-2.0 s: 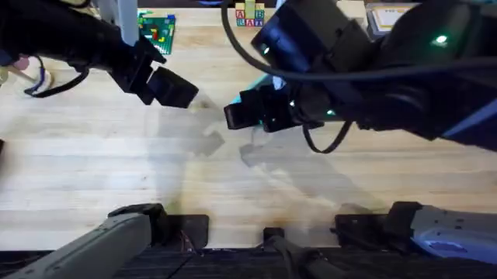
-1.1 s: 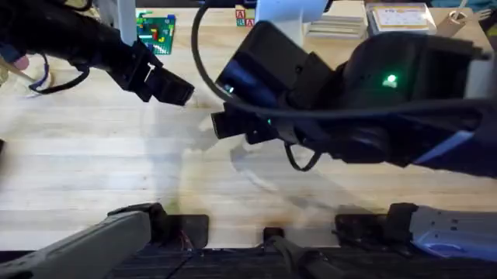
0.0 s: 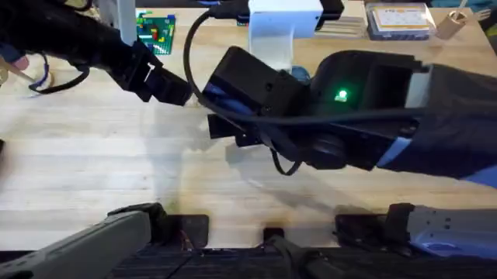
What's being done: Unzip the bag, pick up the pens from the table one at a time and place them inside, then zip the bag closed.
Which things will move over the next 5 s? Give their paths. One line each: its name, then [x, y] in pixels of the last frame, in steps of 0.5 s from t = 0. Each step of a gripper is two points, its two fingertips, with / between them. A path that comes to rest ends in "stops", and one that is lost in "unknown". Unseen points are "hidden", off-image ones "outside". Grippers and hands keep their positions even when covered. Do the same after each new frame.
robot's right gripper: [230, 119]/[274, 115] [229, 122]/[271, 118] [226, 118]/[268, 115] [231, 108]/[272, 107] [228, 107]/[267, 105] [228, 104]/[267, 100] [227, 104]/[265, 99] [231, 97]/[269, 94] [231, 101]/[267, 98] [231, 101]/[265, 98] [235, 100]/[258, 98]

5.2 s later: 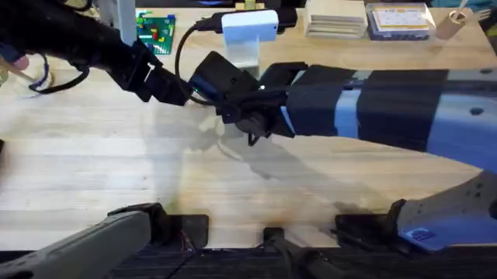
robot's left gripper: [164, 64]/[192, 89] [164, 64]/[192, 89] [164, 64]/[192, 89] [164, 64]/[192, 89] [164, 64]/[192, 89] [170, 62]/[196, 88] [183, 70]/[200, 94] [190, 76]/[201, 94] [195, 59]/[203, 88] [203, 59]/[208, 87] [220, 71]/[222, 96]
robot's right gripper: [236, 99]/[253, 97] [239, 98]/[248, 97] [243, 97]/[245, 97] [247, 93]/[247, 93] [246, 84]/[246, 84] stops

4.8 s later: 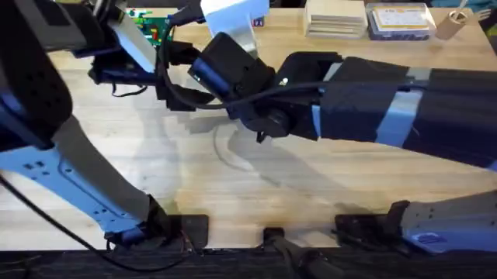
robot's left gripper: [211, 64]/[215, 91] [235, 79]/[235, 104] [241, 78]/[240, 104] [241, 78]/[241, 104] [246, 80]/[245, 105] [245, 91]/[245, 91] stops
robot's right gripper: [246, 84]/[246, 84] [246, 84]/[246, 84] [246, 84]/[246, 84] [245, 84]/[246, 84] [245, 84]/[246, 84] [245, 84]/[246, 84] [252, 84]/[252, 84] [267, 81]/[267, 81] [275, 77]/[275, 77] [280, 76]/[280, 76] [290, 86]/[290, 86]

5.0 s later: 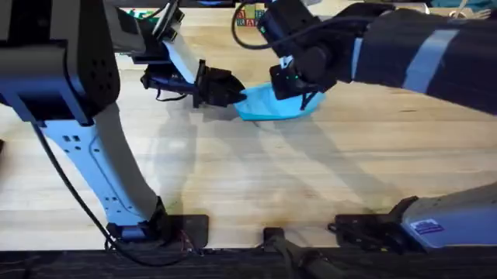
robot's right gripper: [290, 86]/[290, 86] [300, 85]/[300, 85] [309, 82]/[309, 82] [311, 74]/[311, 74] [332, 77]/[332, 77] [336, 77]/[336, 77] [344, 81]/[344, 81] [363, 87]/[363, 87] [379, 93]/[379, 93] [400, 63]/[400, 63] [403, 47]/[403, 47]

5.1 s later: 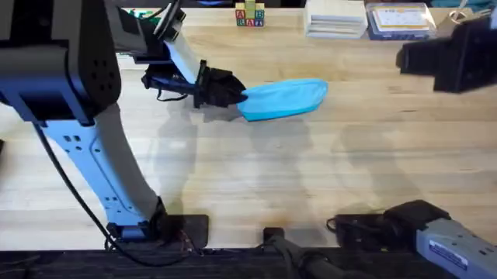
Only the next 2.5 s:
robot's left gripper: [247, 92]/[247, 92] [246, 81]/[246, 103] [247, 79]/[246, 105] [243, 69]/[240, 103] [231, 66]/[229, 105] [213, 67]/[225, 100]
robot's right gripper: [401, 55]/[402, 55] [367, 83]/[421, 64] stops

